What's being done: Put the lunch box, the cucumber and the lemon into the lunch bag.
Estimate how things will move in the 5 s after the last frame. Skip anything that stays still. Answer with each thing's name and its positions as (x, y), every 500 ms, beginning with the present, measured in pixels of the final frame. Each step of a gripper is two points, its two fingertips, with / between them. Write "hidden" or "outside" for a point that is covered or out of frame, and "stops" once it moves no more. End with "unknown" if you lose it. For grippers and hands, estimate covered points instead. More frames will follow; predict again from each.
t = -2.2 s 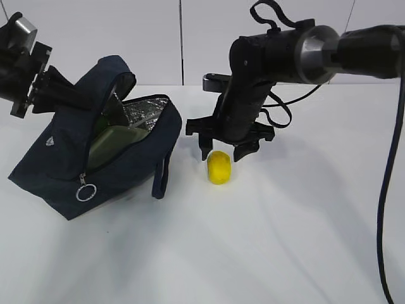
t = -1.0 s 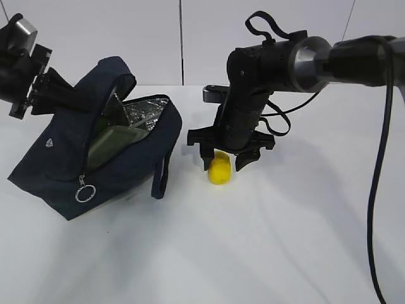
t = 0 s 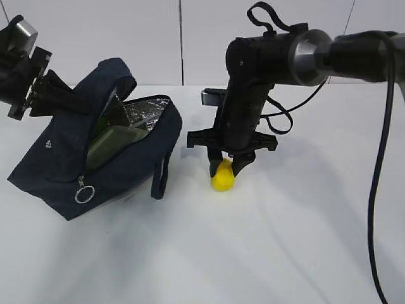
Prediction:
yellow lemon: (223, 175) (188, 121) (144, 118) (131, 122) (109, 129) (106, 130) stops
robot's left gripper: (91, 112)/(91, 112) (83, 122)/(84, 122) (88, 116)/(89, 115) (89, 114)/(90, 114) (87, 117)/(87, 117) stops
robot's right gripper: (215, 171)/(232, 171) (181, 113)/(198, 117) (139, 110)/(156, 118) (126, 109)/(155, 123) (145, 106)/(172, 118) (149, 102)/(175, 110) (163, 120)/(188, 125) (165, 97)/(188, 103) (189, 114)/(214, 116) (176, 131)/(190, 135) (168, 134)/(180, 140)

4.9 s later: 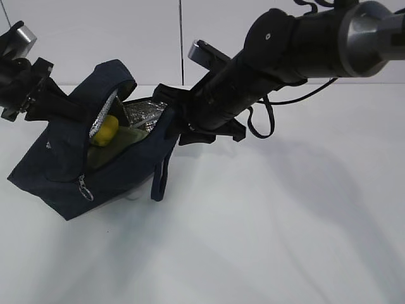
yellow lemon: (104, 130) (104, 130) (104, 130) (105, 130) (121, 133) (147, 138) (179, 137) (211, 138) (233, 141) hidden hidden
navy lunch bag: (97, 143) (97, 143) (97, 143) (96, 142) (116, 144) (149, 146) (186, 143) (223, 145) (250, 151) (257, 154) (259, 155)
pale green lunch box: (112, 149) (112, 149) (112, 149) (114, 148) hidden hidden hidden hidden (254, 145) (265, 142) (269, 141)
robot's left gripper: (85, 119)/(85, 118) (85, 119)/(85, 119) (85, 119)/(85, 119) (90, 112)/(90, 112) (94, 104)/(94, 104) (113, 104)/(113, 103) (161, 97)/(161, 96) (214, 117)/(215, 117) (217, 127)/(220, 120) (220, 115)/(225, 91) (209, 119)/(215, 98)
robot's right gripper: (168, 134)/(181, 139) (161, 130)/(181, 142) (160, 138)/(180, 151) (160, 147)/(175, 158) (163, 154)/(164, 155) (178, 138)/(178, 138) (241, 105)/(242, 105) (293, 101)/(294, 101) (296, 97)/(298, 96) (283, 94)/(306, 87) (306, 77)/(328, 70)

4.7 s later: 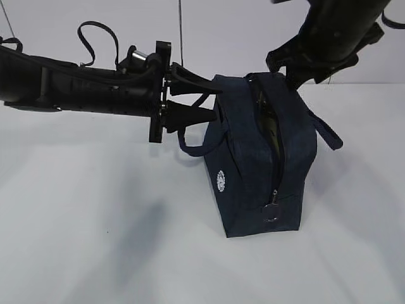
robot's left gripper: (219, 116)/(224, 93) (193, 118)/(201, 104) (133, 112)/(146, 105) (129, 78)/(144, 71) (138, 84)/(153, 77) (137, 84)/(153, 77) (137, 85)/(152, 77) (132, 87)/(146, 81) (131, 87)/(146, 81) (128, 89)/(143, 83) (126, 89)/(141, 84)
robot's right gripper: (292, 86)/(316, 78) (318, 74)/(339, 67) (362, 15)/(384, 10) (391, 63)/outside outside (404, 163)/outside (381, 193)/(399, 189) (349, 222)/(365, 219) (285, 211)/(298, 202) (285, 230)/(297, 223) (285, 245)/(297, 239)

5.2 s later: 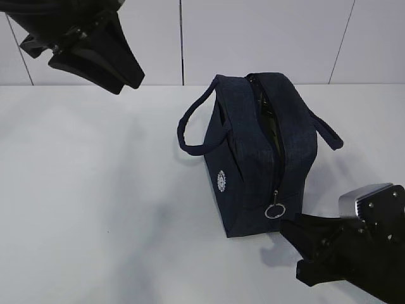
robot's right gripper: (283, 228)/(295, 222) (284, 228)/(296, 220) (275, 218)/(291, 209) (267, 232)/(282, 221) (266, 220)/(283, 210) (267, 220)/(283, 209) (267, 220)/(283, 209) (264, 223)/(279, 211) (260, 210)/(275, 198) (252, 206)/(267, 193) (245, 223)/(259, 209)

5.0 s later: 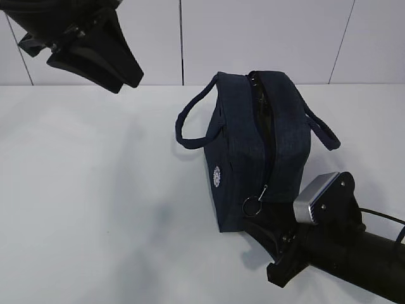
navy lunch bag: (256, 151) (256, 151) (256, 151) (256, 151) (256, 151) (256, 150) (256, 149) (255, 148) (254, 148) (254, 146) (253, 141)
robot's right gripper: (244, 223)/(258, 209) (247, 205)/(262, 194) (249, 204)/(263, 193) (248, 218)/(257, 211) (248, 220)/(257, 213) (252, 210)/(261, 205) (244, 212)/(260, 204) (239, 208)/(255, 200) (242, 206)/(254, 201) (239, 202)/(252, 196) (234, 197)/(252, 188)

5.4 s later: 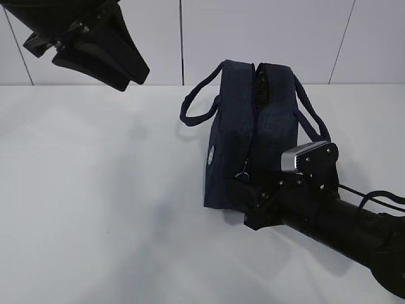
robot's right gripper: (232, 183)/(250, 175) (213, 190)/(229, 178) (210, 191)/(226, 182) (198, 214)/(212, 203) (214, 211)/(230, 203) (232, 200)/(249, 191) (232, 193)/(250, 185) (229, 191)/(247, 182) (229, 187)/(246, 178) (239, 188)/(257, 181) (226, 186)/(243, 178)

